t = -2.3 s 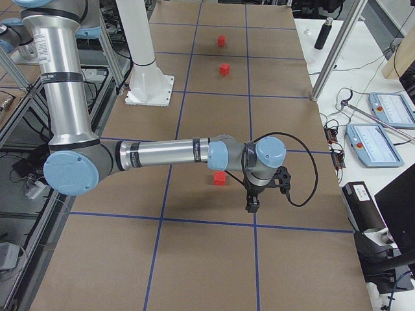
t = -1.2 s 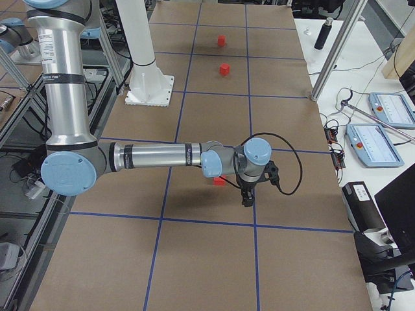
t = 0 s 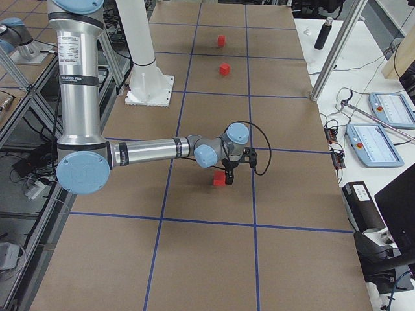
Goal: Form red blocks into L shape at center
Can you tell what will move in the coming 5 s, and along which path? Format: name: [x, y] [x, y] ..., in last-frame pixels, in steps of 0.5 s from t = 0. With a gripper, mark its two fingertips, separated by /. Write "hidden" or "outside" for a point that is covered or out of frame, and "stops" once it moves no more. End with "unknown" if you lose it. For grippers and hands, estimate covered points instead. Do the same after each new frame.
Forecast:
red block: [220, 178] [220, 178] [220, 178] [222, 160] [227, 128] [230, 105] [228, 100] [226, 95] stops
robot's right gripper: [226, 165]/[227, 182] [224, 166]/[225, 183] [221, 169]/[222, 182] [224, 161]/[225, 171] [233, 125]/[233, 133] [233, 93]/[232, 101] [230, 83]/[228, 90] [227, 85]/[225, 91] stops

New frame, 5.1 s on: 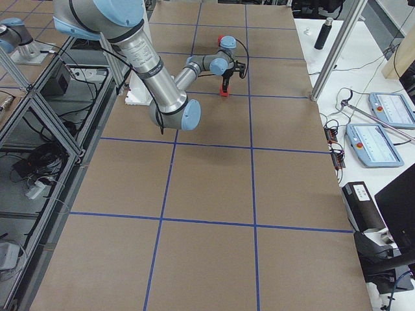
robot's left gripper: outside/[237, 2] outside/[237, 2] outside/[238, 3] [239, 12]/[241, 15] [237, 33]/[241, 36] [226, 49]/[235, 52] [219, 57]/[229, 62] [216, 63]/[226, 67] [217, 64]/[227, 69] [219, 65]/[229, 69] [221, 65]/[230, 69]
robot's right gripper: [226, 86]/[225, 92] [226, 87]/[225, 93] [227, 82]/[225, 92] [235, 83]/[233, 95] [239, 103]/[239, 117] [237, 112]/[238, 126] [235, 115]/[235, 129] [234, 117]/[234, 131] stops

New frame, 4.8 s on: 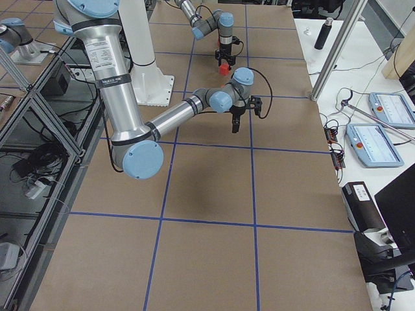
robot's left gripper: [220, 65]/[229, 69] [223, 66]/[229, 69] [229, 66]/[233, 70] [239, 76]/[240, 82] [244, 84]/[244, 90] [239, 88]/[239, 94] [237, 90]/[236, 95] stops

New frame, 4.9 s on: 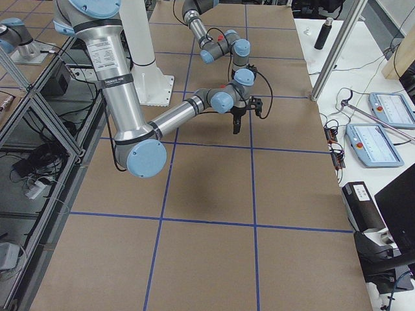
robot's left gripper: [235, 89]/[235, 95] [236, 89]/[235, 95] [236, 88]/[235, 94] [235, 88]/[235, 94] [235, 88]/[235, 93] [235, 88]/[235, 94] [235, 88]/[234, 94] [234, 88]/[234, 94] [235, 86]/[234, 94] [238, 78]/[238, 87] [236, 51]/[235, 59]

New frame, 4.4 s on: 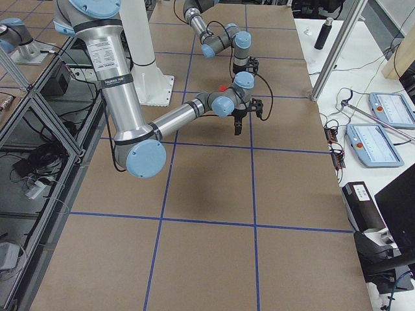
robot's left gripper: [237, 81]/[237, 91] [236, 59]/[236, 67] [234, 35]/[232, 41] [228, 30]/[226, 37] [226, 31]/[224, 38] [226, 32]/[224, 39] [226, 33]/[225, 39] [225, 34]/[224, 40] [225, 35]/[223, 40] stops

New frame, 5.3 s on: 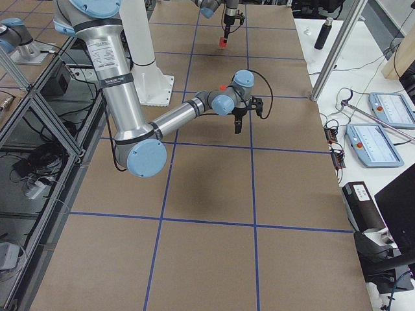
red block: [223, 42] [229, 49] [231, 59] [230, 72] [231, 77] [233, 78] [235, 80] stops
robot's left gripper: [225, 39]/[224, 42] [231, 43]/[234, 46] [229, 60]/[236, 62] [226, 70]/[234, 72] [229, 76]/[237, 77] [231, 79]/[239, 79] stops

